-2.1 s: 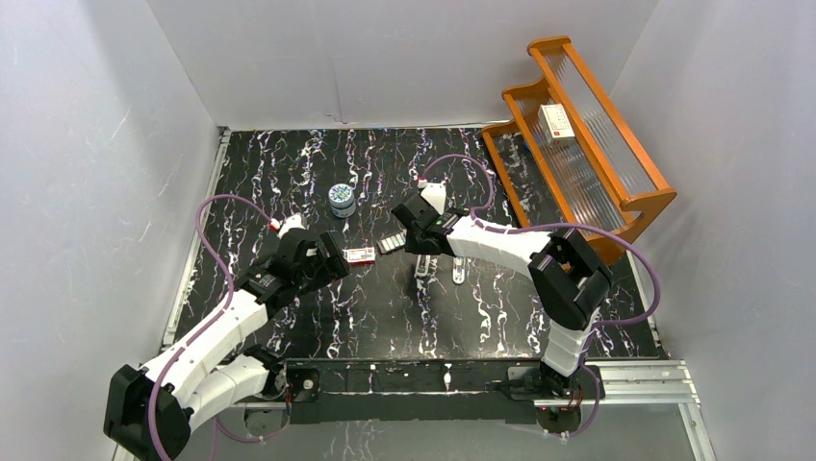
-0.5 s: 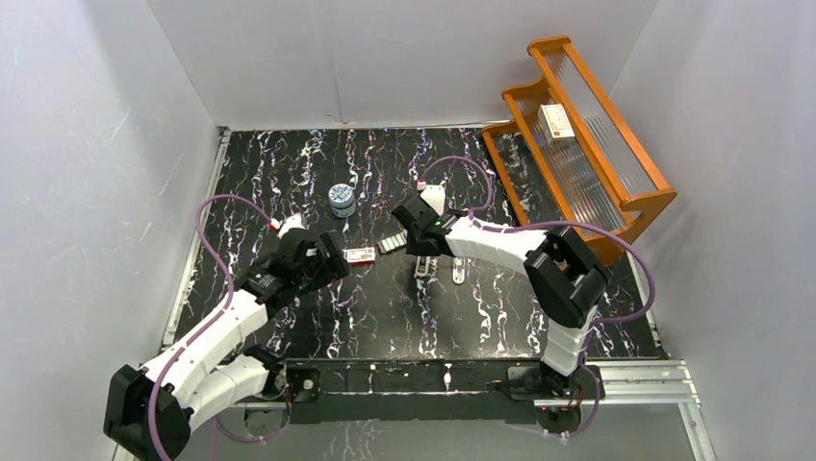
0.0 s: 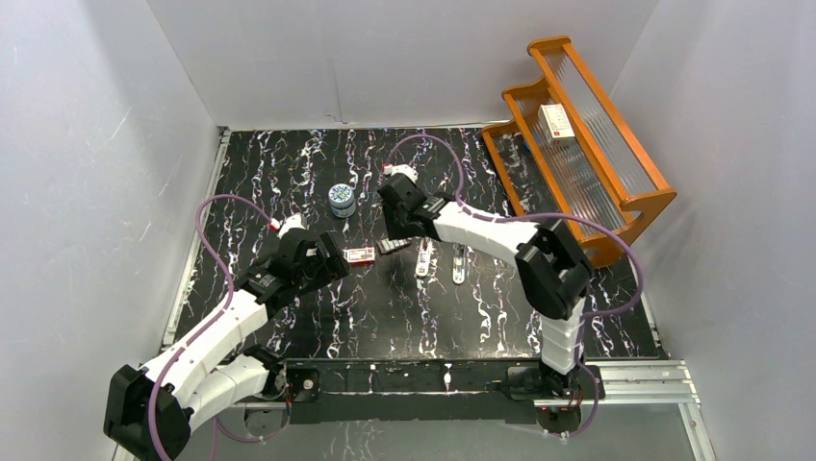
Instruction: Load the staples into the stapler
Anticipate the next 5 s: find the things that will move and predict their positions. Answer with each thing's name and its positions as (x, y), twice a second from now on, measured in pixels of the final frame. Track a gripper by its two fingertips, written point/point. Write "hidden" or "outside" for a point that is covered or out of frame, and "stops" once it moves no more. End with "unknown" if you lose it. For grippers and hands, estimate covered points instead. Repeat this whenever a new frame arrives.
robot's right gripper: (392, 232)/(403, 230) (390, 243)/(400, 240) (391, 244)/(399, 241) (394, 242)/(398, 240) (397, 245)/(400, 244) (392, 294)/(395, 293) (393, 307)/(398, 306) stops

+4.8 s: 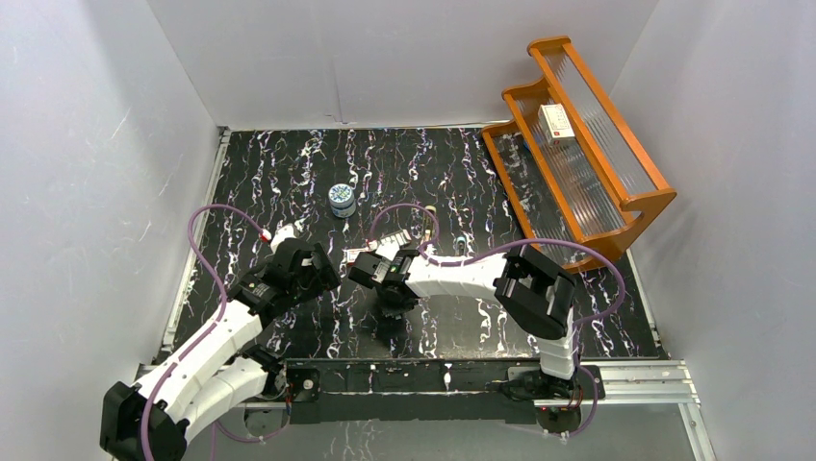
robot's left gripper: (309, 289)/(338, 276) (309, 290)/(338, 276) (311, 288)/(340, 275) (318, 281)/(346, 269) stops
robot's right gripper: (395, 312)/(399, 311) (398, 305)/(401, 304) (430, 262)/(434, 262) (460, 247)/(464, 248) (458, 253)/(462, 253) (460, 258)/(463, 258) stops

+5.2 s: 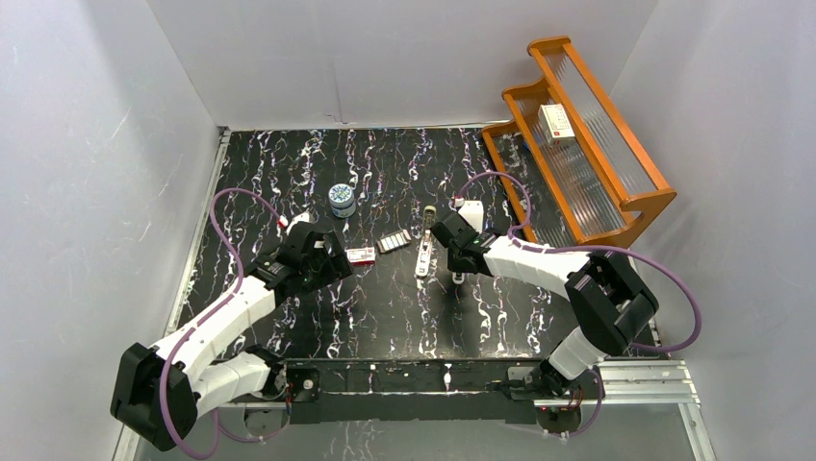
robot's left gripper: (323, 281)/(351, 268) (323, 280)/(351, 268) (323, 280)/(351, 268) (324, 281)/(352, 268) (324, 281)/(353, 269) (324, 281)/(353, 269) (326, 281)/(354, 269) (347, 265)/(376, 258) (368, 264)/(392, 262) (378, 277)/(398, 274) (399, 288)/(411, 282)
robot's right gripper: (460, 262)/(463, 262) (460, 260)/(464, 260) (459, 261)/(462, 261) (459, 262)/(463, 262) (460, 263)/(464, 263) (457, 264)/(464, 264) (456, 259)/(462, 260) (455, 221)/(482, 225) (448, 241)/(469, 240) (455, 242)/(464, 242) (460, 245)/(468, 246)

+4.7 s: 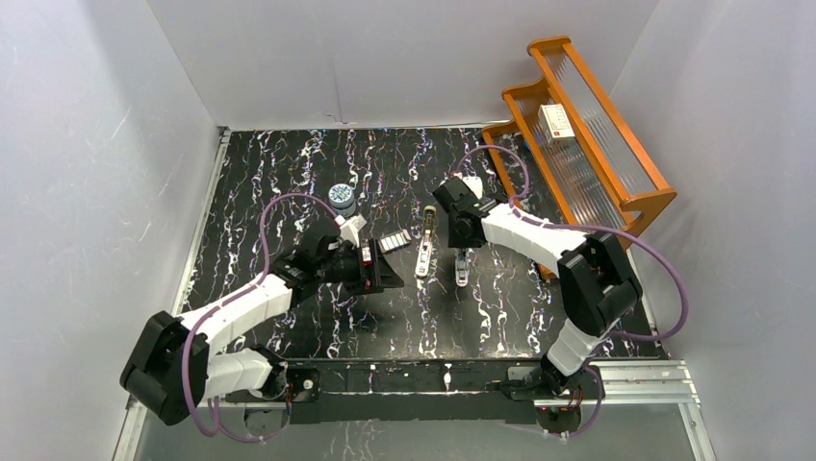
small light-blue stapler: (462, 262) (461, 269) (455, 277) (451, 284) stops
robot's left gripper: (385, 289)/(403, 283) (409, 290)/(420, 284) (437, 300)/(444, 297) (443, 303)/(447, 302) (449, 302)/(450, 302) (450, 305)/(452, 305) (447, 304)/(448, 303) (435, 300)/(439, 299) (437, 301)/(442, 300) stops
robot's right gripper: (459, 244)/(467, 244) (459, 250)/(467, 250) (453, 258)/(461, 258) (449, 264)/(457, 264) (450, 264)/(458, 265) (452, 274)/(460, 275) (451, 290)/(459, 291) (446, 296)/(465, 297) (455, 287)/(461, 287) (453, 295)/(458, 295) (454, 297)/(457, 297)

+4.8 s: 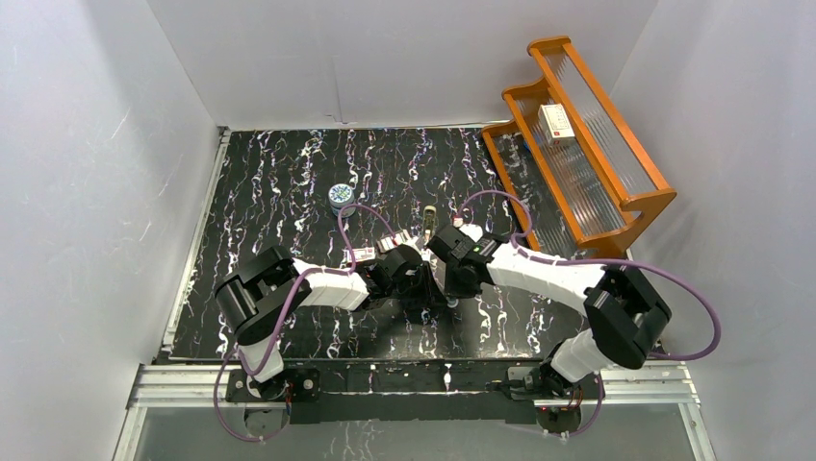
small light-blue stapler: (453, 290) (453, 290) (453, 290) (453, 290) (453, 287) (458, 276) (464, 261) (468, 253) stops
robot's left gripper: (442, 302)/(446, 301) (441, 301)/(445, 300) (440, 301)/(445, 300) (439, 299)/(443, 298) (437, 298)/(441, 297) (427, 299)/(431, 298) (418, 293)/(423, 292) (410, 294)/(417, 292) (397, 288)/(404, 285) stops
robot's right gripper: (453, 297)/(457, 297) (449, 291)/(461, 292) (447, 290)/(459, 291) (450, 296)/(458, 296) (451, 294)/(459, 295) (461, 265)/(469, 266) (467, 255)/(474, 255) (459, 247)/(477, 247) (456, 234)/(475, 235) (471, 252)/(475, 252) (471, 257)/(472, 257)

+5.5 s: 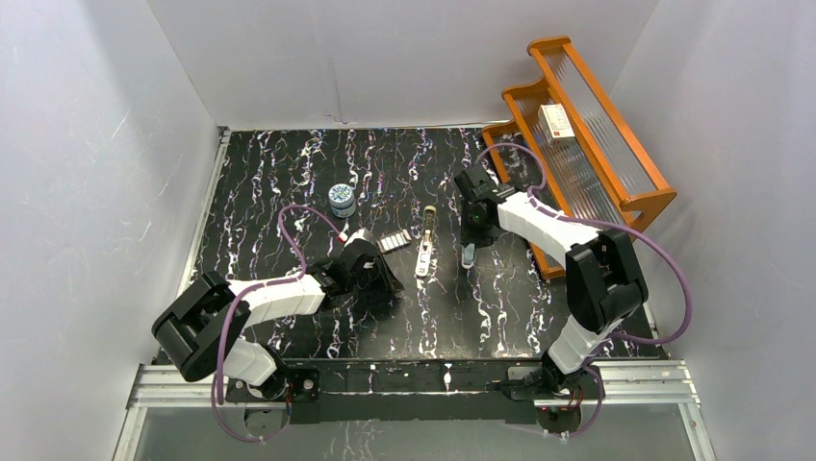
long white and metal stapler: (425, 242) (425, 242) (425, 242) (424, 242) (420, 246) (416, 250) (414, 259) (423, 265) (429, 271) (433, 277) (436, 281)
robot's left gripper: (395, 289)/(402, 286) (394, 289)/(401, 286) (382, 281)/(391, 276) (379, 280)/(389, 274) (392, 284)/(400, 279) (407, 280)/(411, 277) (408, 281)/(410, 279) (416, 280)/(417, 279) (425, 285)/(426, 284) (428, 286)/(430, 286) (431, 288)/(434, 286)
robot's right gripper: (466, 245)/(475, 246) (460, 235)/(472, 236) (416, 199)/(443, 199) (420, 214)/(436, 214) (417, 218)/(428, 217) (413, 223)/(424, 223) (410, 232)/(422, 231) (417, 238)/(429, 237) (422, 250)/(434, 249) (430, 283)/(441, 282) (426, 296)/(444, 295)

